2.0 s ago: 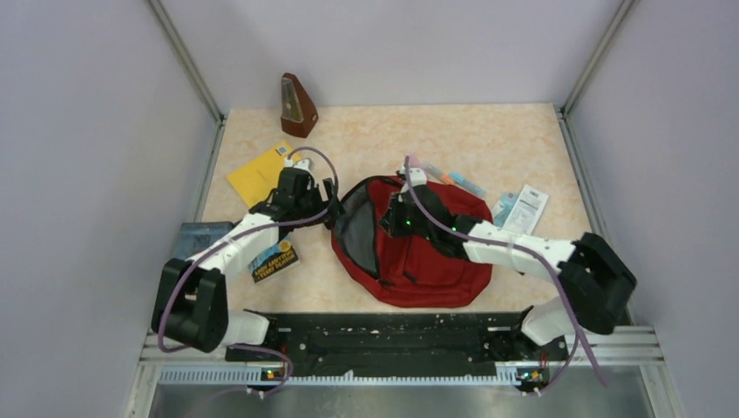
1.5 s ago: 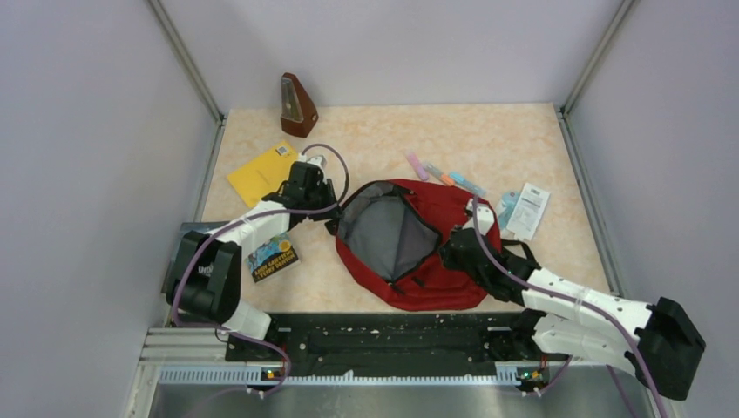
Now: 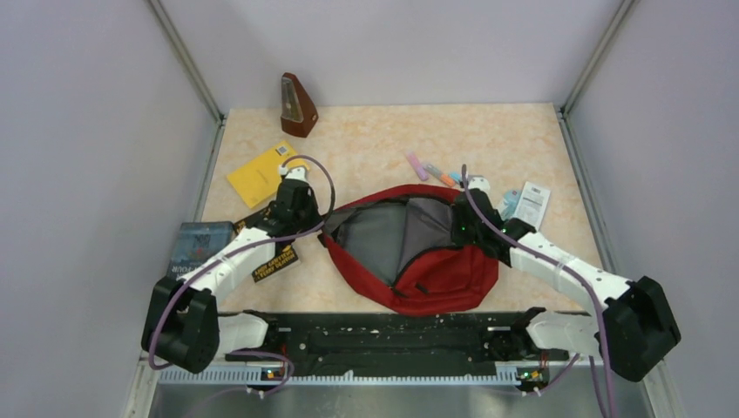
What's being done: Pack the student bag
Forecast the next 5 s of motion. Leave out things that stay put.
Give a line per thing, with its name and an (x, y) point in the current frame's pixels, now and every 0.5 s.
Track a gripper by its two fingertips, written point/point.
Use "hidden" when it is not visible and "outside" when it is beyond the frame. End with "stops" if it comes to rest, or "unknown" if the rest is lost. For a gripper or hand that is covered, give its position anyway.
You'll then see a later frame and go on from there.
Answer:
colourful Treehouse book: (267, 241) (267, 241) (267, 241) (267, 241) (273, 238) (279, 235) (285, 232) (286, 233) (284, 234) (280, 205) (304, 171)
robot's left gripper: (320, 219)/(320, 219) (314, 226)/(319, 225) (302, 218)/(329, 215) (274, 219)/(304, 208) (226, 254)/(244, 226) (241, 259)/(256, 236) (264, 248)/(276, 231) (268, 245)/(275, 235) (268, 247)/(275, 238) (239, 213)/(261, 195) (261, 196)/(283, 188)
robot's right gripper: (454, 231)/(454, 231) (455, 244)/(468, 246) (451, 226)/(479, 228) (439, 210)/(466, 208) (350, 203)/(372, 191) (305, 222)/(323, 211) (295, 227)/(313, 218) (289, 226)/(303, 222) (293, 224)/(294, 224) (286, 217)/(286, 217) (337, 149)/(337, 149)

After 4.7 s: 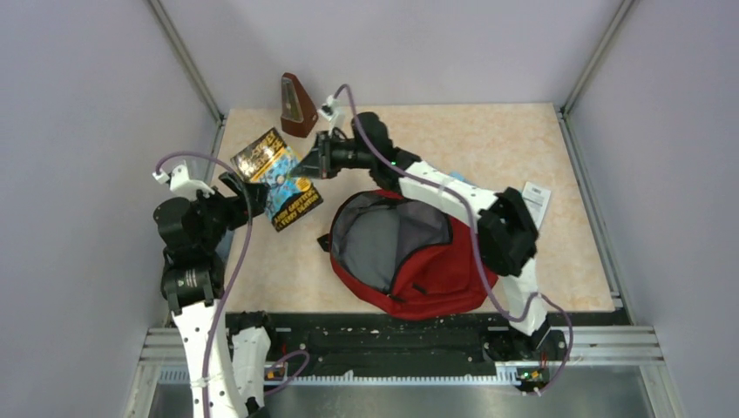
red backpack: (413, 252) (413, 252) (413, 252) (413, 252) (413, 252) (414, 252) (420, 247) (427, 245) (430, 247) (435, 248) (437, 247)
colourful Treehouse book: (277, 179) (329, 164) (328, 168) (326, 178) (323, 192) (341, 206) (369, 221) (386, 228) (401, 233) (416, 237) hidden
robot's left gripper: (241, 196)/(267, 183) (279, 190)/(294, 185) (320, 182)/(330, 182) (329, 179)/(331, 179) (321, 195)/(325, 194) (340, 208)/(343, 208) (364, 222)/(367, 221) (384, 232)/(387, 231) (402, 235)/(404, 234) (414, 240)/(417, 238) (433, 250)/(436, 249)
robot's right gripper: (294, 174)/(294, 173) (348, 161)/(348, 161) (347, 167)/(348, 167) (350, 173)/(359, 167) (411, 190)/(443, 184) (442, 228)/(452, 227) (442, 205)/(442, 205) (432, 199)/(432, 199) (426, 197)/(426, 197) (419, 186)/(419, 186) (417, 185)/(417, 185)

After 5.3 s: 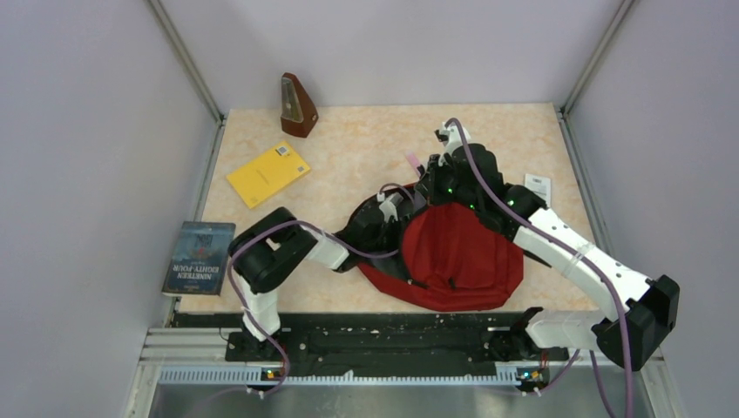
dark blue Nineteen Eighty-Four book: (197, 257) (197, 257) (197, 257) (197, 257) (197, 257) (199, 257) (201, 257) (207, 236) (212, 223) (212, 221) (212, 214)
robot's left gripper: (422, 251)/(435, 247) (390, 236)/(414, 235) (354, 222)/(382, 222) (245, 217)/(272, 197) (179, 270)/(188, 236) (174, 297)/(171, 263) (179, 295)/(176, 262) (191, 274)/(191, 248) (196, 261)/(198, 235) (187, 265)/(186, 237) (188, 248)/(188, 246)
robot's right gripper: (418, 185)/(418, 185) (421, 187)/(421, 187) (425, 188)/(425, 188) (429, 194)/(429, 194) (434, 195)/(434, 195) (435, 196)/(435, 196) (439, 198)/(439, 198) stops

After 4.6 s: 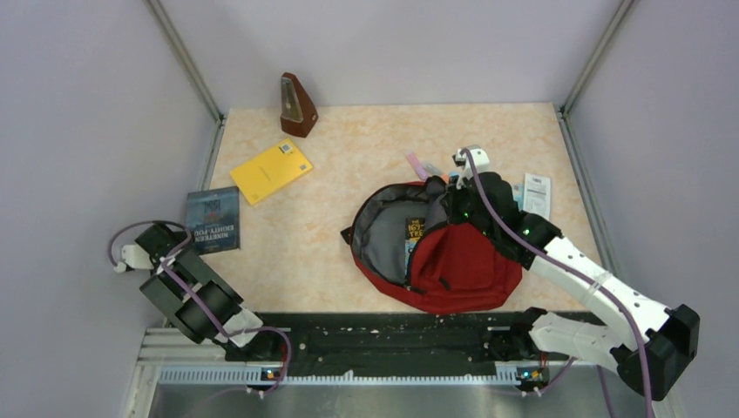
dark blue Nineteen Eighty-Four book: (212, 221) (212, 214) (211, 214) (218, 220) (249, 223) (277, 232) (299, 233) (307, 232) (305, 231) (320, 223) (334, 224)
robot's left gripper: (187, 261)/(186, 238) (189, 246)/(189, 246) (184, 227)/(184, 227) (202, 190)/(202, 190) (250, 178)/(250, 178) (284, 195)/(284, 195) (315, 205)/(315, 205) (319, 205)/(319, 205) (315, 208)/(315, 208) (297, 221)/(311, 209) (297, 217)/(308, 200)
robot's right gripper: (443, 199)/(443, 199) (444, 200)/(444, 200) (445, 201)/(445, 201) (461, 209)/(461, 209) (458, 225)/(488, 225) (436, 187)/(468, 184) (370, 209)/(394, 203) (340, 239)/(362, 221) (314, 241)/(331, 221) (335, 213)/(335, 213) (354, 203)/(354, 203)

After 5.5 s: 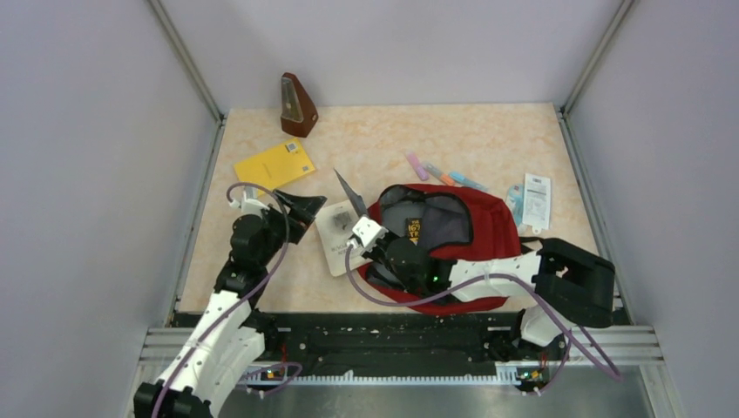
dark blue Nineteen Eighty-Four book: (345, 230) (345, 233) (345, 236) (345, 237) (346, 237) (343, 236) (339, 234) (335, 232) (332, 216) (329, 195) (325, 192)
robot's left gripper: (313, 215)/(324, 197) (310, 220)/(323, 202) (302, 242)/(318, 223) (319, 249)/(329, 238) (325, 246)/(329, 242) (324, 245)/(327, 242) (321, 244)/(323, 242) (319, 246)/(321, 244) (306, 214)/(322, 208) (324, 203)/(333, 210) (329, 203)/(332, 221)
robot's right gripper: (369, 227)/(370, 227) (367, 261)/(383, 237) (372, 247)/(394, 228) (368, 254)/(389, 249) (368, 251)/(379, 249) (370, 251)/(376, 251) (362, 250)/(369, 250) (355, 242)/(358, 242) (363, 212)/(364, 211) (367, 205)/(368, 204) (367, 214)/(367, 212)

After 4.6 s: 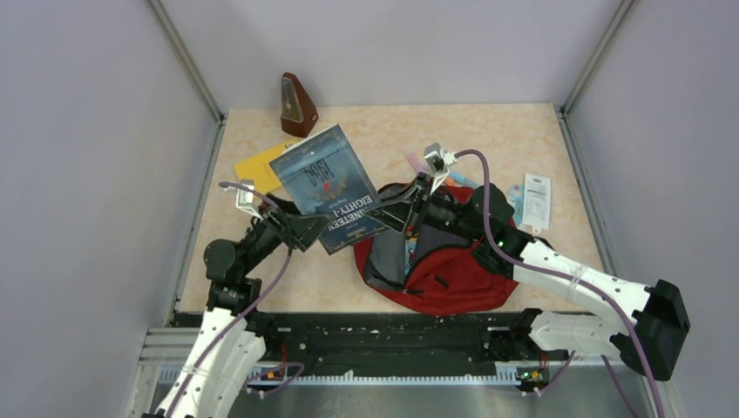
red backpack: (438, 249) (438, 249) (438, 249) (438, 249) (438, 249) (438, 249) (440, 248) (446, 250) (453, 252) stops
dark blue Nineteen Eighty-Four book: (328, 189) (324, 193) (325, 193) (337, 194) (356, 209) (381, 218) (401, 219) (409, 225) (417, 231) (423, 234) hidden
robot's left gripper: (326, 203)/(334, 213) (330, 207)/(331, 223) (331, 219)/(330, 223) (336, 215)/(337, 215) (352, 224)/(354, 224) (375, 234)/(377, 233) (398, 235)/(400, 234) (421, 248)/(423, 247) (410, 252)/(413, 252) (432, 249)/(435, 249) (437, 248)/(444, 247)
robot's right gripper: (366, 209)/(367, 207) (367, 215)/(367, 212) (368, 210)/(368, 208) (412, 188)/(446, 182) (452, 220)/(484, 220) (466, 221)/(466, 221) (460, 202)/(460, 202) (455, 194)/(455, 194) (458, 186)/(458, 186) (434, 183)/(434, 183) (431, 183)/(431, 183)

